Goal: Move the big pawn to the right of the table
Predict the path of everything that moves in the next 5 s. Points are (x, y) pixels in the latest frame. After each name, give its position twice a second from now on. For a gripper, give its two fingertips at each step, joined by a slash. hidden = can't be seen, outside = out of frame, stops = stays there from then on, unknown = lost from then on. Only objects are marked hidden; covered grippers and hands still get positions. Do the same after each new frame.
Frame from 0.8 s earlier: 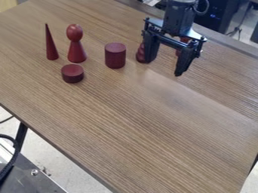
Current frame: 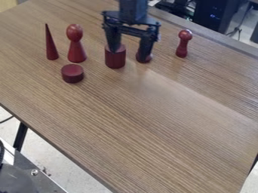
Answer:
big red pawn: (76, 44) (76, 44) (76, 44) (76, 44) (77, 44) (79, 44) (81, 44) (90, 39) (124, 22) (176, 58) (233, 110)
black robot gripper: (114, 52)/(142, 62) (101, 48)/(130, 55) (91, 23)/(121, 30) (76, 13)/(107, 20) (69, 23)/(100, 27) (67, 36)/(96, 37) (69, 41)/(94, 42) (79, 38)/(100, 40) (113, 19)/(137, 25) (164, 53)/(188, 62) (223, 101)/(247, 115)

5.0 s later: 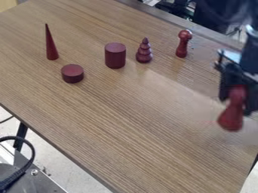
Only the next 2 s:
big red pawn: (233, 110) (224, 121) (210, 118) (208, 116) (206, 115)
black robot gripper: (223, 101)/(247, 115) (213, 114)/(237, 127) (201, 113)/(225, 125) (195, 99)/(226, 114) (191, 91)/(226, 107)

